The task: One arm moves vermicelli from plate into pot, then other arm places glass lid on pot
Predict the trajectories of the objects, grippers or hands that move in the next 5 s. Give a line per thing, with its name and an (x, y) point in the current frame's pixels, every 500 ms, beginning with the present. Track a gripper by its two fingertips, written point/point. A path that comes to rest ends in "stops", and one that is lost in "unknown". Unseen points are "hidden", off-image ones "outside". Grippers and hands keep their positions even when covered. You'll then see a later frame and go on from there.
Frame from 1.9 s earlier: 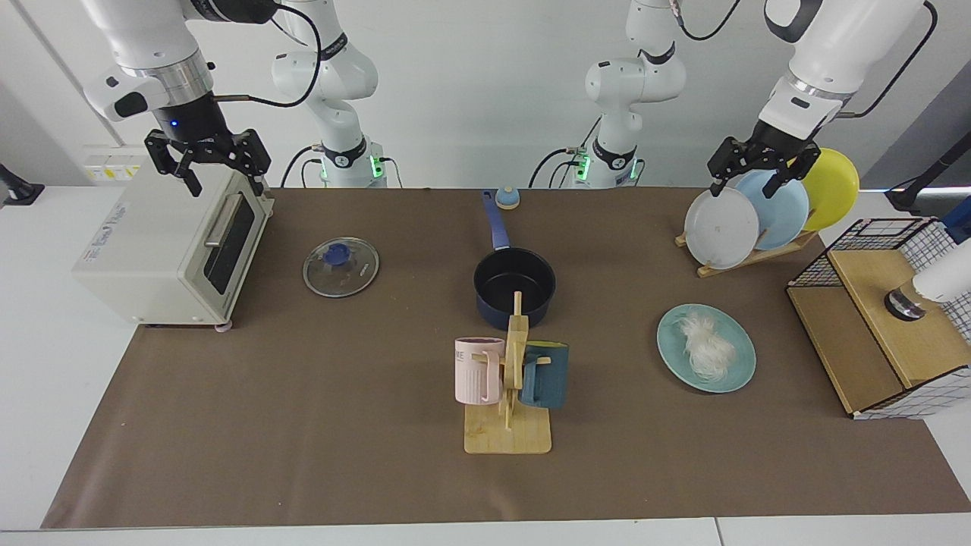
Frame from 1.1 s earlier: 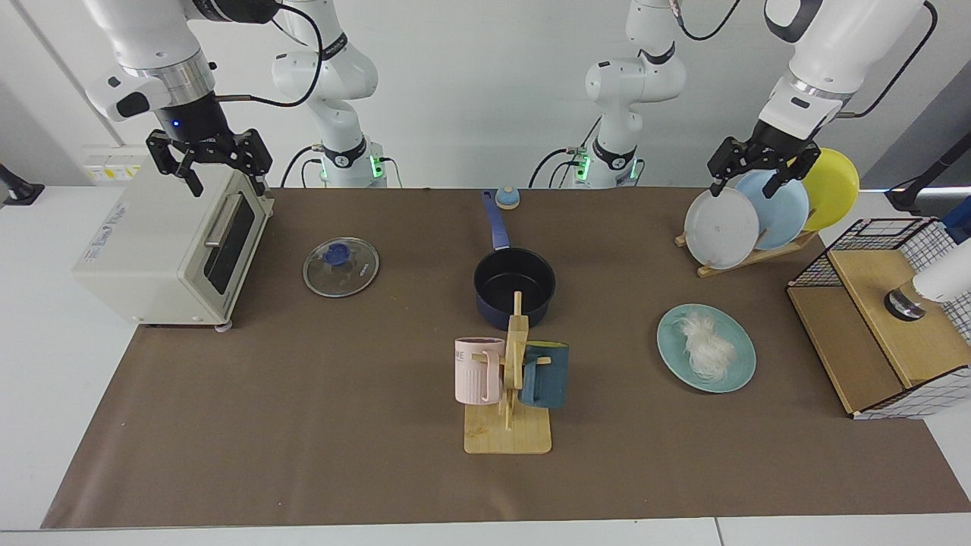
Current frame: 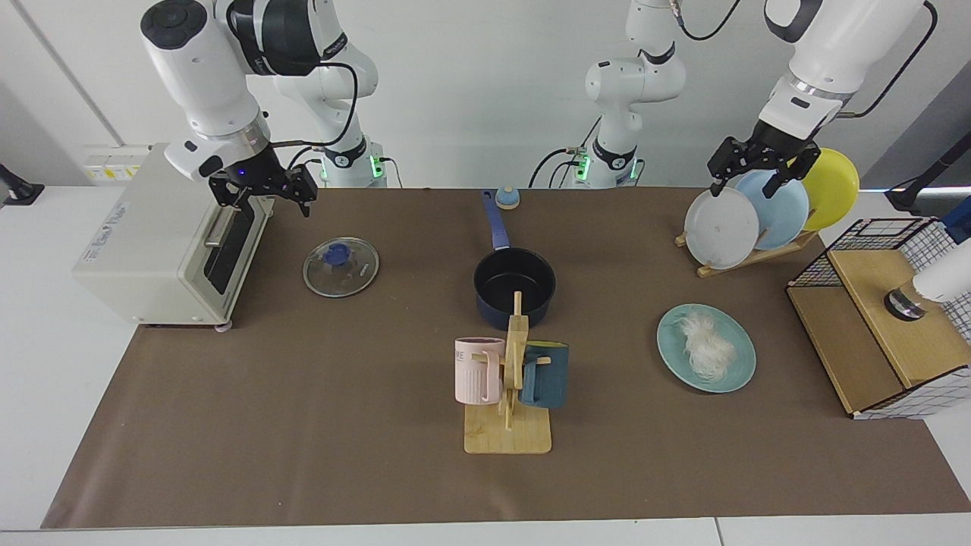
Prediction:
glass lid with blue knob: (340, 267) (340, 267) (340, 267) (340, 267) (340, 267) (339, 268) (334, 271) (332, 282) stops
robot's right gripper: (256, 218)/(307, 215) (283, 241)/(329, 238) (299, 252)/(341, 252) (322, 258)/(361, 258) (322, 255)/(360, 256) (328, 258)/(355, 258) (334, 260)/(346, 260) (338, 262)/(338, 262) (335, 263)/(335, 263) (328, 258)/(330, 258) (309, 262)/(339, 264)

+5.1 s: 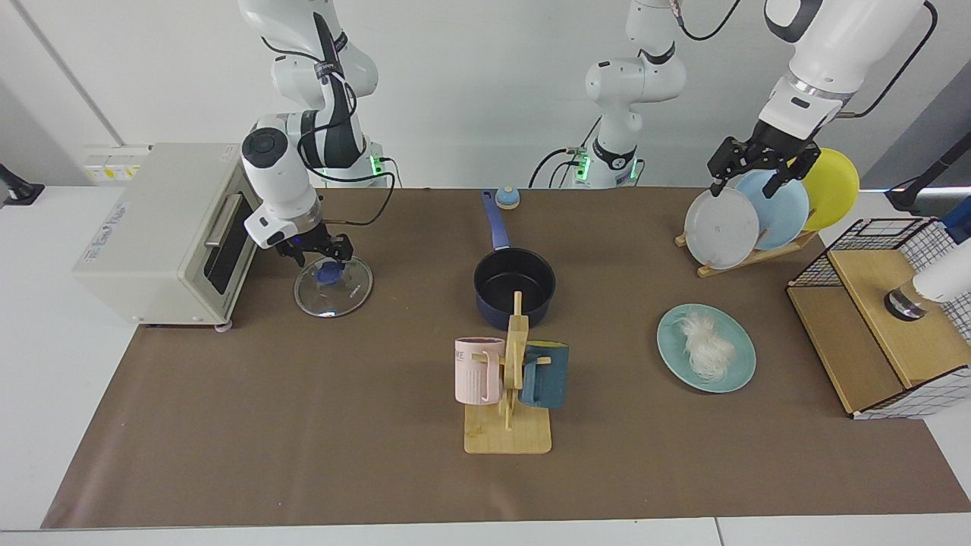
glass lid with blue knob: (332, 285) (332, 285) (332, 285) (332, 284) (329, 279) (318, 269) (302, 260) (286, 241) (277, 235) (294, 236) (295, 234)
robot's left gripper: (715, 194)/(764, 195) (715, 194)/(764, 195) (715, 194)/(764, 195) (715, 194)/(764, 195) (715, 194)/(764, 195) (715, 194)/(764, 195) (715, 194)/(764, 195) (724, 217)/(773, 216) (727, 324)/(763, 310) (723, 359)/(752, 340) (695, 353)/(732, 342)
robot's right gripper: (306, 266)/(344, 269) (311, 284)/(349, 286) (315, 285)/(348, 286) (323, 283)/(344, 284) (323, 281)/(341, 282) (310, 272)/(329, 273) (293, 263)/(314, 263) (275, 240)/(297, 241) (265, 238)/(289, 238) (287, 238)/(310, 236) (284, 237)/(308, 236)

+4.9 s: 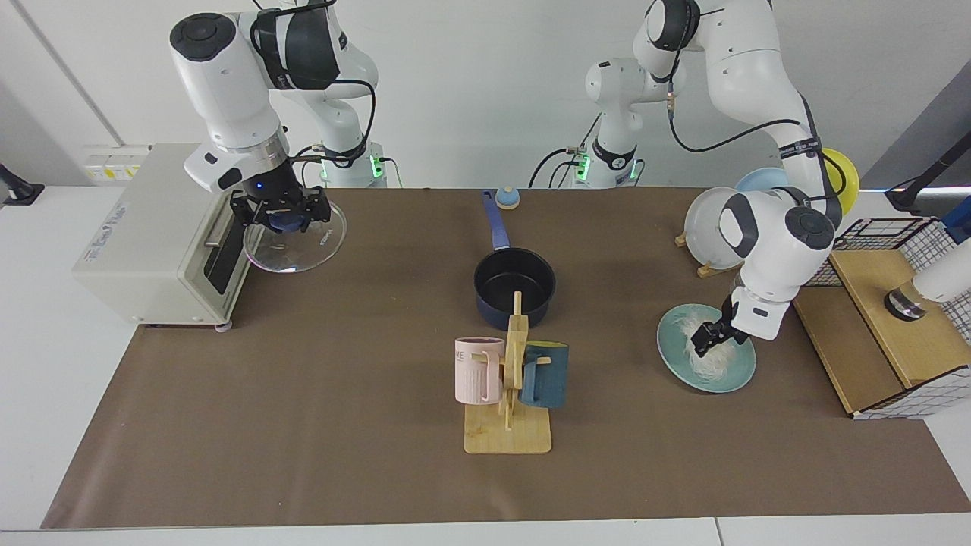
glass lid with blue knob: (294, 235) (296, 231) (298, 227) (295, 205) (292, 205) (292, 216) (294, 224) (297, 230) (307, 237) (339, 244) (396, 242)
white vermicelli bundle: (706, 344) (709, 349) (711, 349) (702, 322) (605, 276) (541, 266) (515, 272) (508, 281) stops
robot's left gripper: (700, 355)/(736, 343) (687, 350)/(724, 341) (696, 351)/(715, 346) (699, 331)/(715, 328) (592, 267)/(609, 264) (529, 256)/(547, 256) (504, 265)/(520, 265) (499, 276)/(515, 276) (497, 282)/(517, 282) (528, 271)/(570, 266) (624, 227)/(670, 221)
robot's right gripper: (285, 237)/(308, 236) (286, 234)/(310, 232) (289, 231)/(313, 228) (284, 205)/(308, 200) (286, 206)/(310, 201) (284, 221)/(307, 217) (284, 226)/(308, 221) (290, 236)/(313, 231) (293, 239)/(317, 235) (314, 247)/(336, 243) (386, 244)/(407, 244)

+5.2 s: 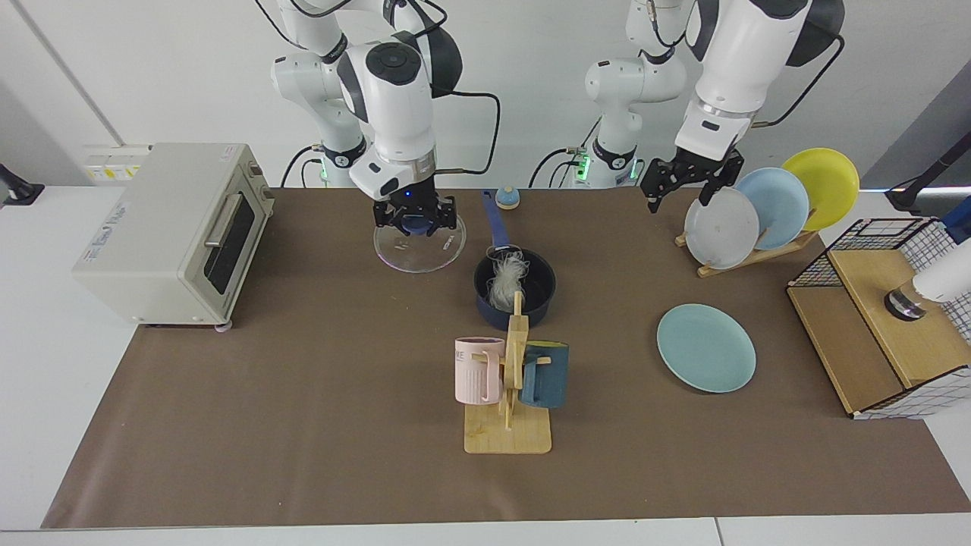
glass lid with blue knob: (419, 240) (474, 245) (505, 270) (517, 279) stops
robot's left gripper: (651, 212)/(698, 205) (680, 205)/(726, 200) stops
robot's right gripper: (408, 240)/(429, 240) (466, 242)/(487, 244) (494, 268)/(513, 271) (509, 277)/(528, 281) (505, 283)/(524, 287) (506, 281)/(525, 285) (505, 281)/(523, 285) (505, 281)/(523, 285) (504, 281)/(523, 285) (501, 282)/(525, 288) (488, 266)/(530, 276)

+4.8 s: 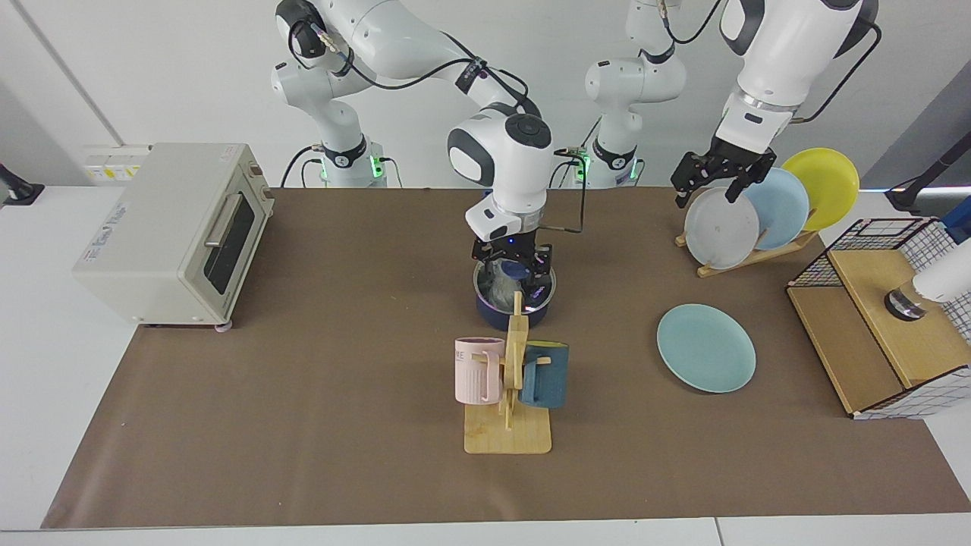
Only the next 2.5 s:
robot's right gripper: (490, 275)/(531, 284) (471, 247)/(516, 256) (364, 232)/(417, 234) (257, 207)/(316, 203) (200, 179)/(259, 176) (199, 169)/(258, 165)

